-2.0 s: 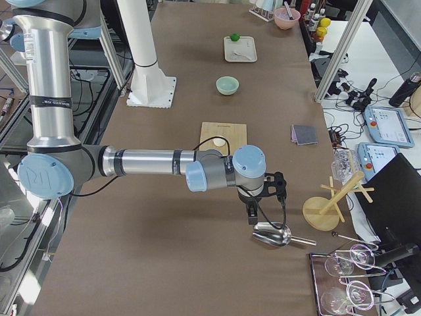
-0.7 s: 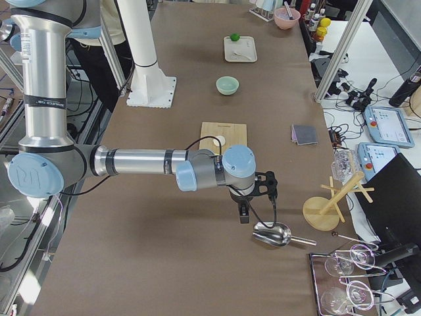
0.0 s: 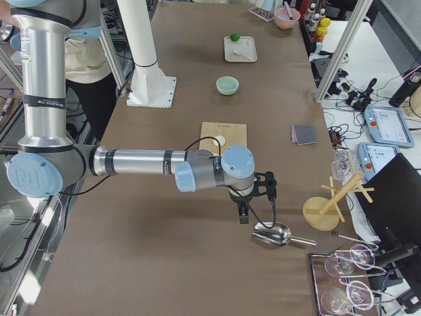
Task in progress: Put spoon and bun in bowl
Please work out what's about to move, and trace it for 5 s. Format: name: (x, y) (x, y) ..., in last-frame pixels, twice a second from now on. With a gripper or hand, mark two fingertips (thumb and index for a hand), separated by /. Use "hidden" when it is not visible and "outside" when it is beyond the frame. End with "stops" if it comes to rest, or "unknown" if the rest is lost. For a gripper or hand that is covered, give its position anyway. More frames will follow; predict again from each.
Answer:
seated person's left hand: outside outside outside (401, 21)/(397, 26) (397, 24)/(393, 28) (392, 29)/(388, 32) (388, 34)/(383, 36) (388, 34)/(384, 37) (388, 35)/(384, 37) (387, 37)/(382, 38) (385, 38)/(381, 39)
robot's left gripper: outside outside outside outside (245, 2)/(240, 6) (249, 20)/(244, 25) (251, 37)/(245, 41) (248, 46)/(242, 50) (246, 51)/(241, 55) (245, 54)/(242, 57) (244, 56)/(243, 57)
robot's right gripper: (242, 194)/(244, 218) (242, 194)/(244, 218) (237, 194)/(241, 217) (236, 188)/(240, 211) (238, 170)/(241, 192) (236, 153)/(239, 172) (233, 138)/(235, 155) (231, 134)/(234, 152) stops

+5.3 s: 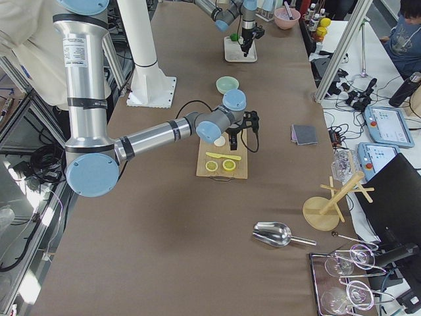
white spoon: (241, 54) (235, 64) (231, 73) (233, 80) (234, 87) (234, 86) hidden hidden (234, 86) (234, 86) hidden
white bun: (219, 140) (219, 140) (219, 140) (219, 140) (219, 140) (219, 140) (225, 125) (230, 106) (232, 80) (232, 75) hidden
standing person's hand: outside outside outside outside (55, 144)/(53, 149) (58, 152)/(54, 159) outside outside outside outside outside
seated person's left hand: (384, 39)/(380, 40) (384, 39)/(380, 40) (383, 39)/(380, 40) outside outside (388, 2)/(383, 1) (397, 4)/(393, 6) (397, 5)/(394, 8) (377, 8)/(373, 9) (375, 39)/(370, 40) (371, 31)/(367, 32)
seated person's right hand: outside outside (399, 63)/(395, 66) outside outside outside outside (404, 6)/(399, 9) (395, 22)/(391, 27) (378, 42)/(374, 44) (378, 44)/(374, 47)
robot's left gripper: (245, 55)/(244, 56) (240, 63)/(240, 64) (235, 75)/(235, 76) (238, 79)/(238, 80) (241, 75)/(239, 80) (245, 70)/(243, 76) (251, 62)/(250, 67) (255, 40)/(253, 44) (252, 33)/(248, 37) stops
robot's right gripper: (230, 130)/(232, 147) (230, 123)/(231, 140) (224, 121)/(225, 137) (222, 124)/(222, 139) (221, 130)/(222, 143) (219, 136)/(220, 144) (221, 133)/(221, 136) (232, 101)/(232, 103) (233, 78)/(233, 79) (232, 74)/(232, 75) (229, 72)/(227, 83)

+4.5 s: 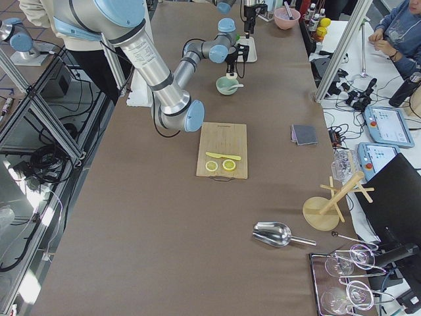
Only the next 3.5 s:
white bun: (232, 75) hidden hidden hidden (224, 86) stops
seated person's left hand: (375, 39)/(370, 40) (371, 31)/(367, 33) (368, 23)/(364, 25) (366, 21)/(362, 24) stops
robot's left gripper: (251, 33)/(247, 37) (251, 33)/(247, 37) (253, 22)/(249, 27) (250, 3)/(246, 9) outside/(233, 2) outside stops
robot's right gripper: (232, 74)/(232, 75) (229, 72)/(227, 83) (239, 95)/(240, 108) (247, 134)/(252, 149) (239, 171)/(247, 189) (235, 188)/(241, 209) stops

